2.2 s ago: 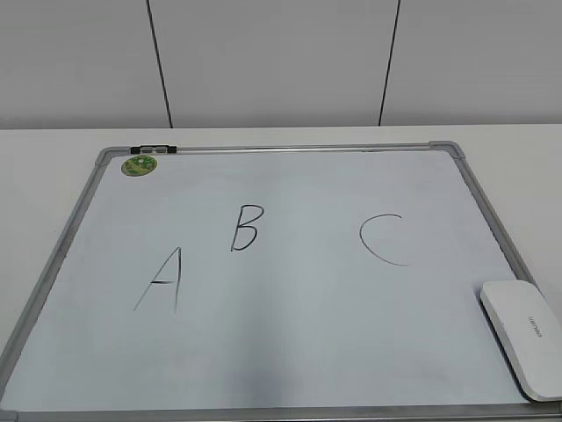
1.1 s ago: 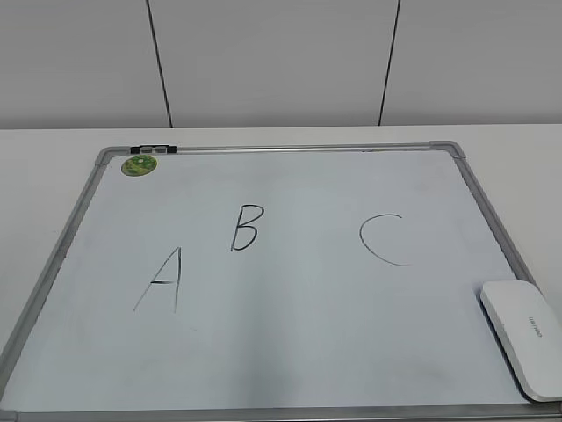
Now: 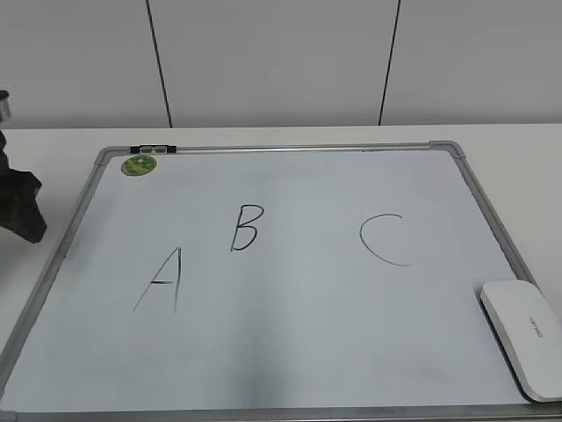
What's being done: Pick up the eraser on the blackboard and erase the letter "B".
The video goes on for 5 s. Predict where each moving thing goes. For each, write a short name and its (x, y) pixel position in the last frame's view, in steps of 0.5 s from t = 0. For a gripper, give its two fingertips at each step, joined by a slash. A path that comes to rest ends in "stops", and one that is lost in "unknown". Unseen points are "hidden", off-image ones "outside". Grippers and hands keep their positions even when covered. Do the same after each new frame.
left gripper: (38, 242)/(0, 241) (54, 246)/(11, 246) (68, 233)/(31, 234) (65, 243)/(31, 244) (62, 246)/(29, 248) (66, 250)/(39, 253) (67, 252)/(45, 255) (67, 254)/(50, 257) (67, 256)/(52, 259) stops

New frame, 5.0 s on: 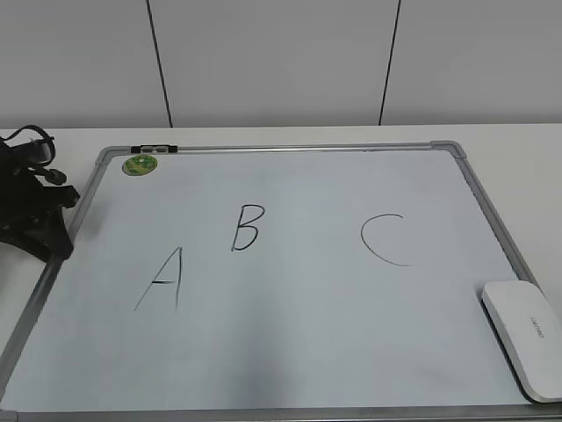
right gripper: outside outside outside outside outside outside outside outside (546, 339)/(560, 335) (518, 340)/(560, 336) (507, 353)/(560, 347)

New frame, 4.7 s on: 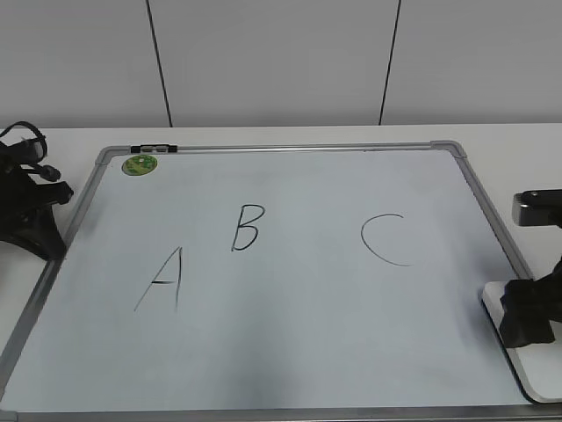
white eraser: (531, 340) (531, 340) (532, 307) (474, 232) (391, 200) (333, 201) (301, 208) (275, 212) (251, 221) (227, 234) (227, 234)
right gripper: (508, 346)/(560, 341) (506, 358)/(560, 351) (507, 324)/(560, 315) (448, 251)/(520, 233) (366, 218)/(428, 193) (311, 218)/(364, 192) (280, 224)/(328, 201) (256, 228)/(301, 205) (235, 242)/(278, 211) (213, 257)/(256, 222) (213, 257)/(256, 222)

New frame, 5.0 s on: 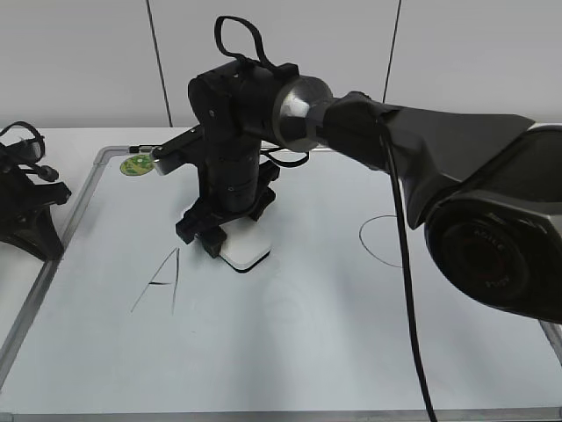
white eraser: (227, 234) (227, 234) (227, 234) (237, 229) (254, 221) (282, 195) (318, 159) (397, 171) (485, 192) (508, 214) (487, 236)
right gripper: (213, 257)/(256, 222) (213, 257)/(256, 222) (213, 258)/(256, 222) (223, 252)/(266, 217) (238, 241)/(281, 210) (265, 215)/(308, 186) (299, 178)/(344, 151) (374, 189)/(429, 166) (456, 209)/(524, 191) (479, 229)/(548, 216) (463, 249)/(526, 241)

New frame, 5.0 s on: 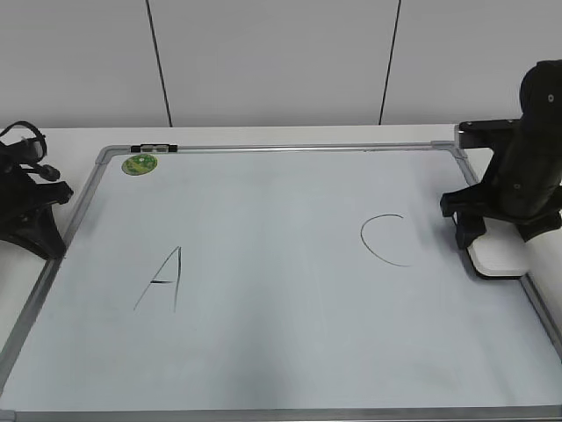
left gripper: (61, 257)/(50, 259) (61, 257)/(50, 259) (61, 257)/(50, 259) (62, 256)/(49, 259) (62, 245)/(33, 252) (40, 205)/(6, 210) outside outside outside outside outside
right gripper: (463, 249)/(526, 241) (461, 248)/(523, 240) (458, 248)/(518, 241) (462, 232)/(519, 228) (472, 192)/(530, 184) (498, 156)/(556, 148) outside outside outside outside outside

